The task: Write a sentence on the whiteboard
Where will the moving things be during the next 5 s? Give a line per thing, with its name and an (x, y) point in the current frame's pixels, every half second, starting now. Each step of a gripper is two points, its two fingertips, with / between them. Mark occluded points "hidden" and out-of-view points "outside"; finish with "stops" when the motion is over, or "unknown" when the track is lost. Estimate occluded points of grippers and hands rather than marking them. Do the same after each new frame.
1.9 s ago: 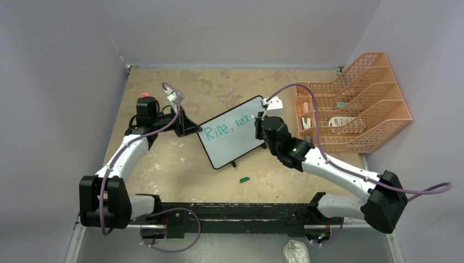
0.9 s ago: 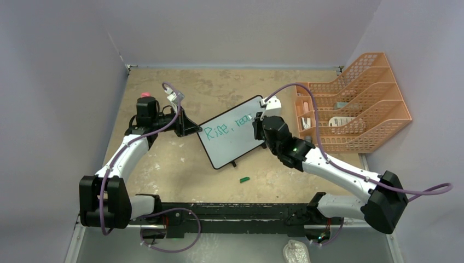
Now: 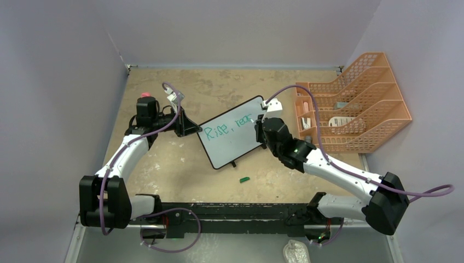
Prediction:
white marker with green ink: (258, 124) (259, 122) (258, 117) (257, 115) (257, 114) (257, 116) stops
robot's right gripper: (257, 125)/(259, 125) (258, 125)/(260, 124) (257, 116)/(259, 116) (257, 114)/(259, 114) (256, 114)/(258, 114) (256, 116)/(258, 115) (259, 122)/(261, 122) (259, 124)/(261, 123) (259, 122)/(261, 121) stops

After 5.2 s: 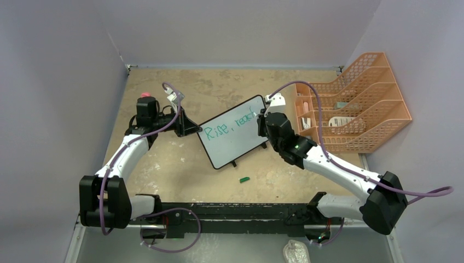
white marker with green ink: (260, 118) (262, 119) (262, 120) (264, 121) (261, 125) (250, 143) (241, 158) (233, 161) (228, 157) (225, 155) (226, 154)
robot's right gripper: (259, 119)/(261, 118) (260, 119)/(261, 118) (261, 121)/(263, 121) (262, 123)/(264, 123) (258, 125)/(260, 125) (248, 145)/(250, 144) (238, 161)/(240, 160) (231, 161)/(233, 160) (226, 157)/(228, 156) stops

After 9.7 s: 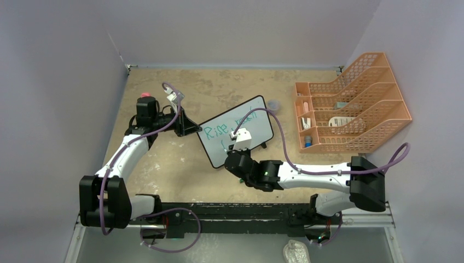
white marker with green ink: (230, 154) (230, 153) (231, 152) (232, 151) (233, 150) (235, 151) (235, 152) (236, 152) (238, 150) stops
robot's right gripper: (230, 155)/(232, 154) (230, 154)/(232, 154) (231, 153)/(233, 153) (233, 150)/(235, 150) (234, 151)/(236, 150) (235, 154)/(237, 153) (236, 154)/(238, 154) (236, 154)/(238, 154) (237, 150)/(239, 150) stops

